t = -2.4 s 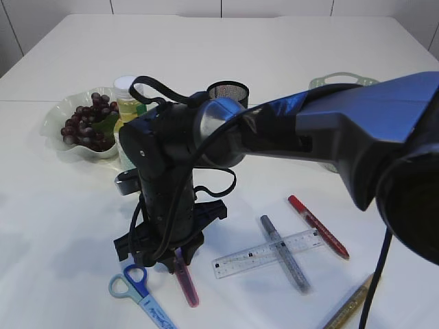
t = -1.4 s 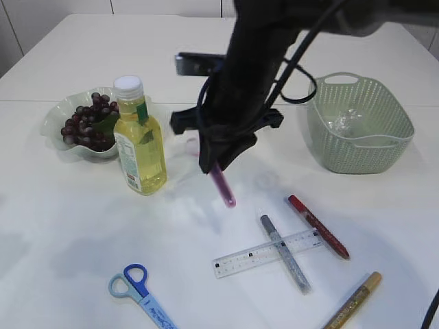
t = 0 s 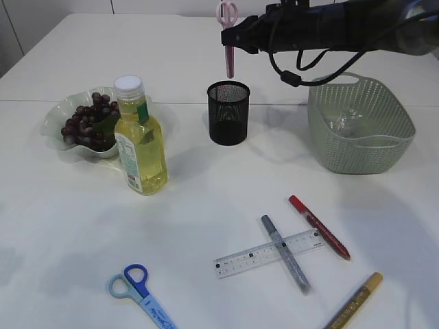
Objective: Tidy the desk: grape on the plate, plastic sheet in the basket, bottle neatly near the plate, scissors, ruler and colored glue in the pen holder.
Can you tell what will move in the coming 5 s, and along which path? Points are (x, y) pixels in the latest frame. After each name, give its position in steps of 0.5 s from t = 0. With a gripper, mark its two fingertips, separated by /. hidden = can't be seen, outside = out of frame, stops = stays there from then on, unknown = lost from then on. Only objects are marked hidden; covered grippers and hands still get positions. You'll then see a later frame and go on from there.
pink scissors: (228, 38) (228, 59) (230, 110) (227, 114) (227, 114) (227, 114) hidden (227, 114) stops
robot's right gripper: (224, 39)/(231, 38) (224, 61)/(231, 58) (221, 58)/(235, 55) (259, 30)/(280, 32) (210, 65)/(239, 60) (141, 154)/(174, 143) (127, 274)/(158, 253) (136, 302)/(165, 281) (129, 306)/(159, 287) (123, 302)/(153, 283) (121, 302)/(151, 284)

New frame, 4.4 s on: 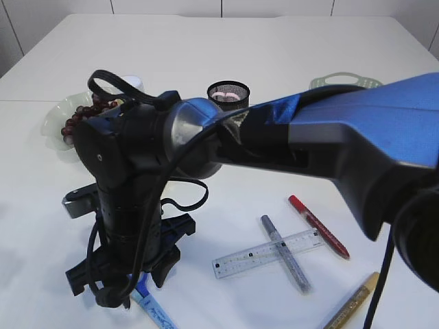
blue scissors: (143, 299) (143, 299) (143, 299) (144, 298) (146, 298) (151, 284) (173, 227) (211, 140) (226, 65) (231, 44) (230, 47)
robot's right gripper: (123, 303)/(154, 284) (122, 303)/(152, 285) (121, 304)/(151, 286) (127, 309)/(152, 294) (139, 307)/(153, 298) (142, 306)/(154, 297) (163, 224)/(175, 218) (207, 139)/(217, 141) (223, 63)/(230, 66) (228, 41)/(235, 42) (227, 48)/(234, 46)

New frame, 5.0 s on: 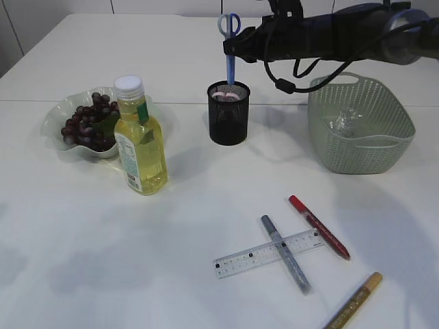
blue scissors: (230, 47) (229, 88) (228, 112) (228, 112) (228, 112) (228, 112) hidden (228, 112) stops
robot's right gripper: (227, 48)/(234, 46) (222, 60)/(234, 56) (255, 63)/(270, 62) (317, 59)/(337, 57) (337, 149)/(357, 143) (264, 168)/(267, 145) (257, 216)/(253, 192) (270, 250)/(262, 223) (269, 258)/(261, 231) (270, 264)/(261, 237) (272, 268)/(263, 242)

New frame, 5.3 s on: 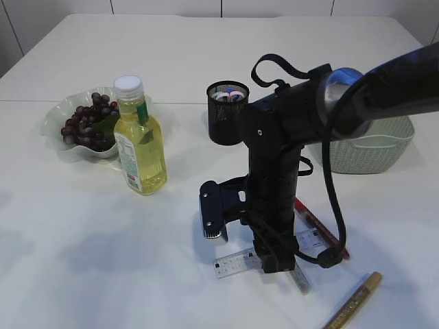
clear plastic ruler: (268, 253) (268, 253) (272, 252) (253, 229) (240, 158) (226, 85) (216, 37) (211, 40) (217, 77) (229, 108) (231, 108)
robot's right gripper: (272, 269)/(263, 243) (272, 271)/(263, 245) (272, 265)/(266, 247) (255, 243)/(250, 225) (229, 184)/(233, 169) (214, 83)/(224, 72) (204, 31)/(216, 23) (201, 47)/(212, 40) (203, 56)/(214, 49) (202, 56)/(219, 47) (226, 55)/(245, 52)

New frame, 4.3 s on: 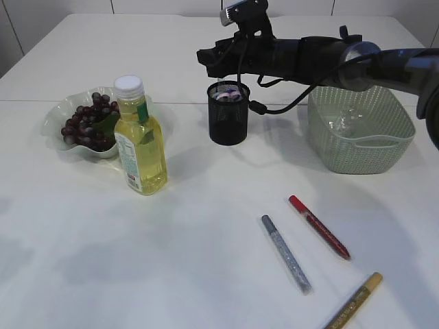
red glitter glue pen: (319, 227) (319, 227) (319, 227) (319, 227) (319, 227) (319, 227) (319, 227) (319, 227) (318, 227) (291, 188) (258, 131)
robot's right gripper: (202, 56)/(218, 47) (206, 45)/(225, 41) (261, 63)/(282, 60) (306, 135)/(330, 130) (309, 187)/(329, 180) (305, 218)/(323, 211) (305, 226)/(323, 218) (305, 227)/(321, 219) (308, 224)/(317, 220) (294, 213)/(298, 211) (247, 125)/(251, 124)

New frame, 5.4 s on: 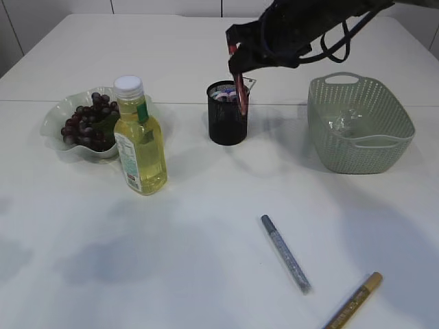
red glitter glue pen: (238, 78) (229, 64) (220, 50) (225, 89) (228, 111) stops
robot's right gripper: (232, 69)/(236, 70) (217, 40)/(221, 40) (217, 45)/(221, 44) (211, 51)/(226, 47) (225, 54)/(242, 52) (250, 96)/(270, 91) (260, 176)/(281, 167) (278, 230)/(301, 223) (271, 237)/(293, 231) (273, 254)/(295, 248) (278, 254)/(288, 251)

